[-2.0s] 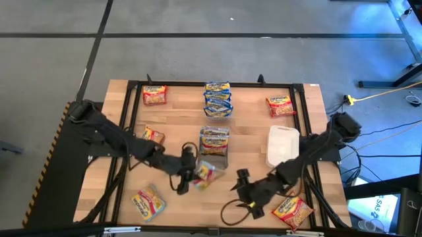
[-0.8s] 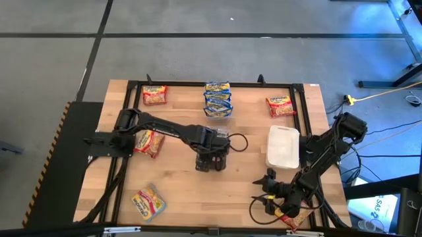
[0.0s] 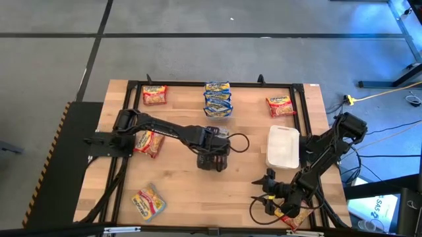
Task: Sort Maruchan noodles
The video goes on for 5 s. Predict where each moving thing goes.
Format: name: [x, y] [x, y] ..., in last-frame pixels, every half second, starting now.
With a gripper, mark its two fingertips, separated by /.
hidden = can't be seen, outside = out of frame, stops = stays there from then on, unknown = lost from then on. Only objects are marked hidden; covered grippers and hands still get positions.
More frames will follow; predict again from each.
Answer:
light blue and yellow noodle packet: [148, 202] [148, 202] [148, 202] [148, 202] [154, 203] [166, 202] [173, 199] [183, 199] [200, 198] [209, 197] [210, 196]
robot's left gripper: [215, 146]/[213, 155] [209, 145]/[208, 153] [189, 155]/[191, 164] [153, 194]/[159, 200] [140, 200]/[147, 203] [164, 194]/[165, 203] [189, 190]/[189, 199] [174, 195]/[178, 203] [203, 194]/[203, 203] [200, 204]/[200, 213] [199, 202]/[201, 210]
robot's right gripper: [251, 197]/[252, 184] [251, 197]/[252, 184] [250, 199]/[251, 186] [247, 201]/[248, 188] [246, 202]/[247, 190] [247, 203]/[247, 191] [242, 200]/[243, 188] [229, 202]/[230, 190] [227, 204]/[228, 192] [223, 195]/[225, 186] [221, 194]/[225, 187]

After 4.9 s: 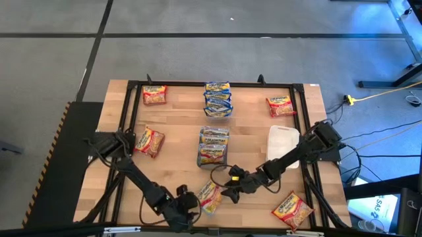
light blue and yellow noodle packet: [210, 197] [214, 195] [215, 195] [215, 195] [218, 198] [220, 202] [219, 203] [219, 203] [216, 197] [210, 182] [211, 167]
robot's left gripper: [197, 204]/[199, 212] [204, 194]/[206, 203] [208, 194]/[210, 202] [206, 200]/[208, 209] [199, 205]/[199, 215] [211, 198]/[212, 209] [213, 201]/[213, 211] [213, 204]/[213, 209] [208, 199]/[207, 205] [201, 178]/[201, 183] [205, 153]/[205, 158]
robot's right gripper: [221, 194]/[225, 186] [221, 197]/[224, 191] [216, 199]/[218, 191] [218, 196]/[218, 193] [219, 199]/[219, 195] [221, 207]/[220, 202] [219, 206]/[218, 200] [220, 209]/[218, 198] [239, 208]/[236, 196] [244, 208]/[241, 195] [241, 206]/[241, 194]

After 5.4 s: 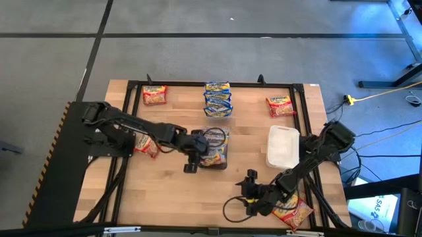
robot's left gripper: [204, 155]/[203, 160] [203, 156]/[202, 163] [202, 153]/[201, 161] [206, 154]/[206, 163] [207, 157]/[207, 163] [205, 156]/[205, 160] [202, 156]/[201, 161] [208, 159]/[207, 164] [213, 156]/[213, 165] [199, 153]/[200, 162] [160, 142]/[167, 146]

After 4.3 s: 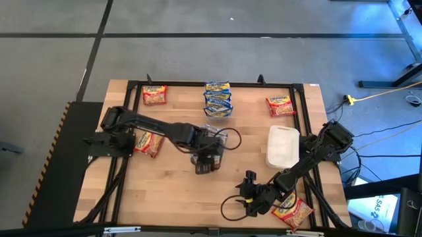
red noodle packet: [150, 142] [150, 142] [150, 142] [161, 154] [175, 171] [185, 189] [188, 198] [189, 198] [193, 201] [208, 199] [208, 198]
robot's left gripper: [209, 152]/[209, 161] [172, 145]/[176, 152] [153, 138]/[160, 142] [150, 139]/[156, 141] [173, 163]/[175, 167] [185, 184]/[186, 189] [189, 200]/[190, 206] [184, 198]/[186, 203] [192, 193]/[194, 198] [211, 193]/[212, 199] [191, 203]/[193, 209]
robot's right gripper: [235, 200]/[236, 188] [235, 198]/[235, 187] [234, 197]/[235, 185] [234, 195]/[235, 184] [235, 196]/[235, 185] [235, 203]/[235, 192] [234, 204]/[235, 193] [233, 215]/[233, 203] [229, 210]/[230, 198] [223, 203]/[226, 193] [221, 198]/[226, 189]

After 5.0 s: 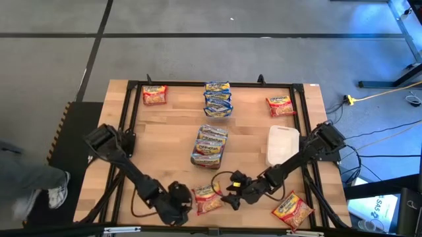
red noodle packet: [208, 198] [210, 197] [212, 195] [214, 196] [217, 200] [224, 196] [229, 192] [227, 190] [223, 189] [219, 188] [216, 188]
robot's left gripper: [191, 203]/[193, 209] [195, 197]/[197, 202] [202, 196]/[203, 202] [205, 195]/[207, 201] [203, 202]/[203, 209] [209, 199]/[210, 208] [211, 198]/[211, 209] [216, 191]/[217, 202] [221, 189]/[221, 196] [215, 192]/[215, 198] [215, 188]/[216, 193]
robot's right gripper: [221, 198]/[226, 189] [216, 199]/[222, 192] [212, 199]/[217, 191] [212, 202]/[214, 193] [216, 203]/[216, 200] [227, 199]/[227, 195] [230, 197]/[230, 192] [226, 193]/[225, 188] [220, 191]/[220, 186] [231, 197]/[229, 183] [222, 190]/[221, 175]

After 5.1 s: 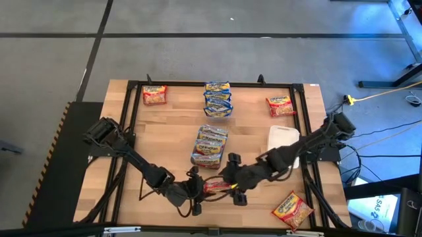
red noodle packet: [216, 188] [215, 188] [229, 178] [262, 156] [280, 140] [284, 136] stops
robot's left gripper: [215, 188]/[216, 193] [215, 187]/[216, 193] [214, 188]/[215, 197] [210, 193]/[210, 203] stops
robot's right gripper: [221, 191]/[220, 176] [217, 191]/[216, 182] [223, 186]/[222, 182] [264, 156]/[264, 152] [281, 143]/[282, 140] [283, 139]/[284, 135] [282, 137]/[283, 134] [281, 138]/[282, 136] [281, 139]/[284, 132] [280, 130]/[284, 124] [280, 134]/[283, 127]

